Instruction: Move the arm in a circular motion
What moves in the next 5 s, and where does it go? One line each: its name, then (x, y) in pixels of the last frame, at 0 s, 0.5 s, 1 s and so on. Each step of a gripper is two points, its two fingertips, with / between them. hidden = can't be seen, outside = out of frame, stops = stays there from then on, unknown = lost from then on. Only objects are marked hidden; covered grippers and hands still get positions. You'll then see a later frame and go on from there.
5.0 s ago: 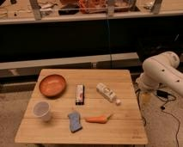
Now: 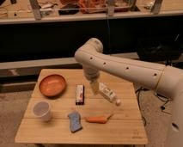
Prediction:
robot's right gripper: (96, 95)/(88, 77) (102, 95)/(94, 77) (108, 95)/(101, 78) (113, 97)/(106, 79) (117, 101)/(110, 82) (118, 106)/(111, 87) (116, 107)/(108, 87) (112, 107)/(104, 87) (112, 105)/(104, 86) (113, 104)/(105, 85) (113, 104)/(106, 85)

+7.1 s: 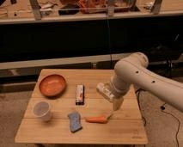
robot's right gripper: (114, 110)/(104, 89) (92, 108)/(79, 88) (84, 95)/(72, 78) (96, 85)/(86, 71) (111, 92)/(103, 78) (122, 108)/(116, 91) (129, 125)/(123, 104) (126, 130)/(120, 106) (110, 111)/(100, 89) (95, 92)/(82, 74) (97, 86)/(85, 69)

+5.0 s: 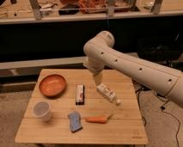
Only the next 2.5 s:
robot's right gripper: (97, 86)/(85, 69) (114, 86)/(105, 70) (126, 94)/(119, 78) (129, 115)/(122, 94) (119, 121)/(111, 98) (96, 108)/(85, 86)

